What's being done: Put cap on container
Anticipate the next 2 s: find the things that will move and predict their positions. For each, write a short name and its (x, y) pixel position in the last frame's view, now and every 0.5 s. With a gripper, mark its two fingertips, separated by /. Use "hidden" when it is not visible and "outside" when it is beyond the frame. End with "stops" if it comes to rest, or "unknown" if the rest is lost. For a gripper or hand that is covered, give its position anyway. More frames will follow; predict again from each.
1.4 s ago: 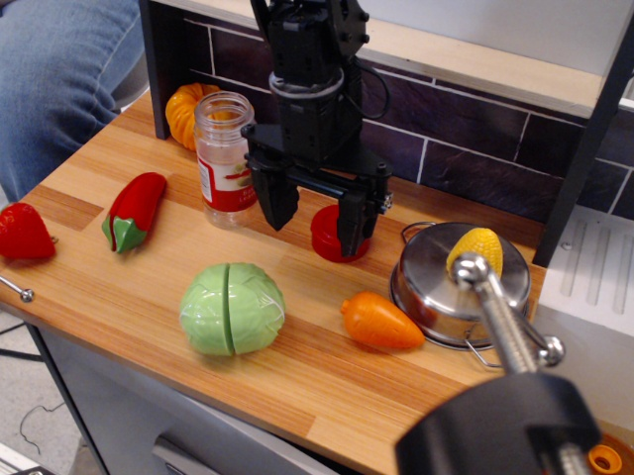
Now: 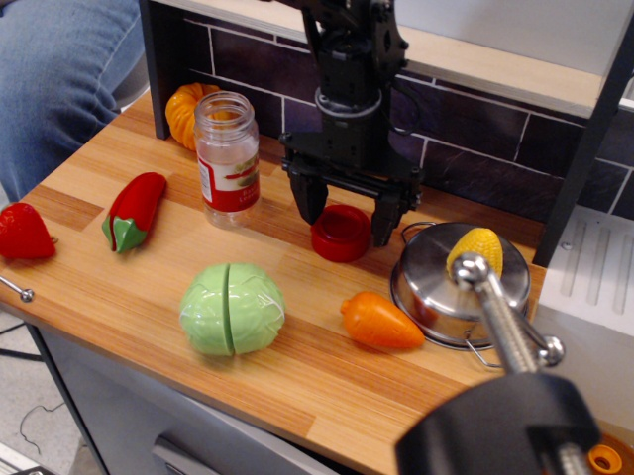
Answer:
red cap: (341, 234) (341, 233) (340, 232) (359, 159) (340, 80)
black robot gripper: (311, 222)/(380, 245) (312, 221)/(377, 246) (308, 235)/(369, 258) (323, 162)/(394, 182) (303, 82)/(376, 103)

